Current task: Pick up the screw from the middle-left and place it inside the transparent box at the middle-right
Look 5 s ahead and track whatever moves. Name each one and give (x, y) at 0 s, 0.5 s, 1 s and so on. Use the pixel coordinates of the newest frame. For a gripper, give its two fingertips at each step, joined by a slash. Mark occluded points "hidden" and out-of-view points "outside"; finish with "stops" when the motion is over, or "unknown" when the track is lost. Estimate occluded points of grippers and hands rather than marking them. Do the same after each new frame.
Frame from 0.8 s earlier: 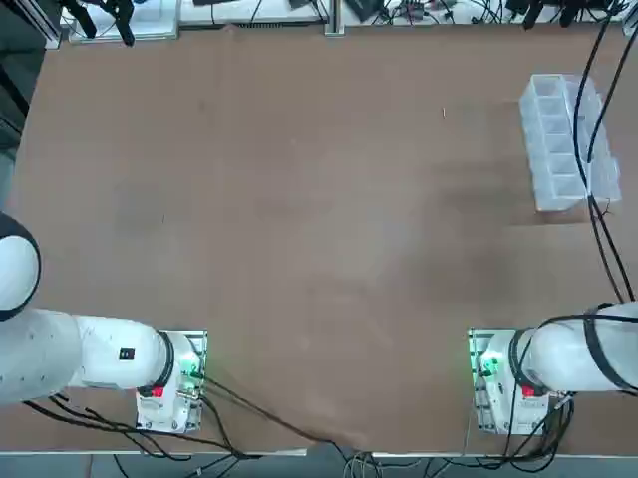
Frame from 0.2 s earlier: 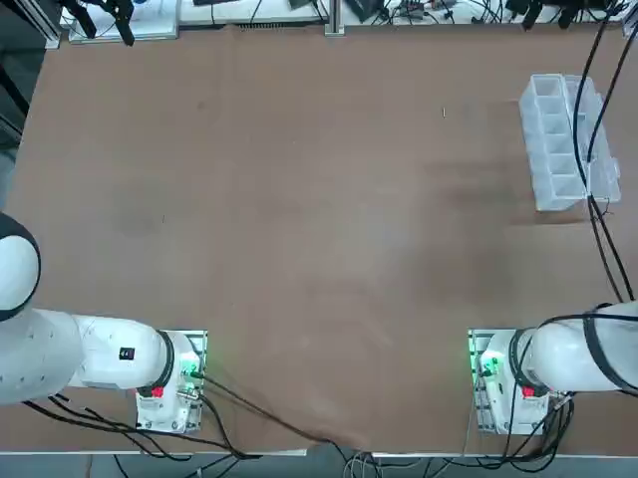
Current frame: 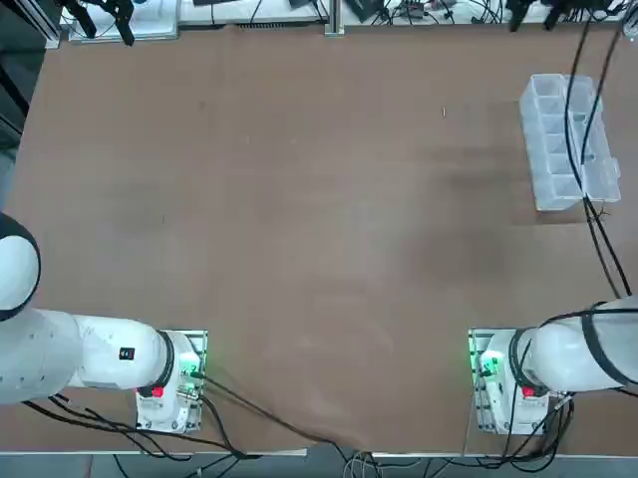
right gripper: (512, 31)/(547, 29) (474, 56)/(503, 54) (444, 79)/(468, 77) (437, 94)/(460, 94) (437, 105)/(456, 105) (438, 111)/(456, 111) (439, 112)/(455, 111) (439, 112)/(453, 111) stops

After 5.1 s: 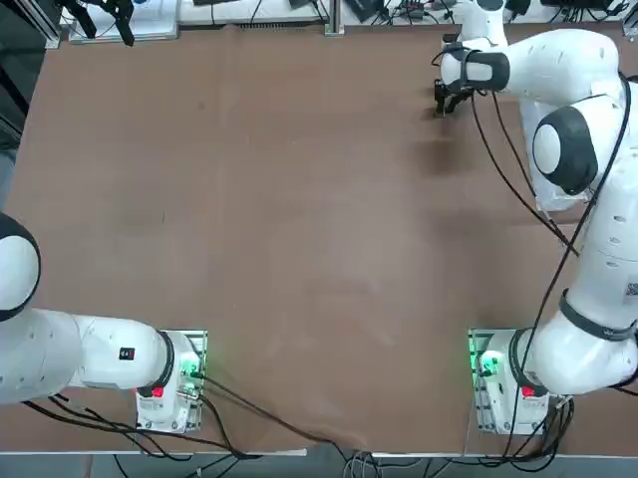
small metal screw: (444, 113) (444, 113) (444, 113) (457, 107) (481, 95) (505, 84) (532, 101) (555, 122) hidden hidden hidden
right gripper: (440, 113)/(450, 112) (441, 112)/(448, 112) (442, 112)/(448, 112) (454, 106)/(460, 106) (479, 94)/(485, 94) (504, 82)/(510, 82) (532, 99)/(537, 99) (554, 122)/(558, 121) (553, 125)/(563, 121) (553, 114)/(574, 105) (559, 64)/(587, 56)

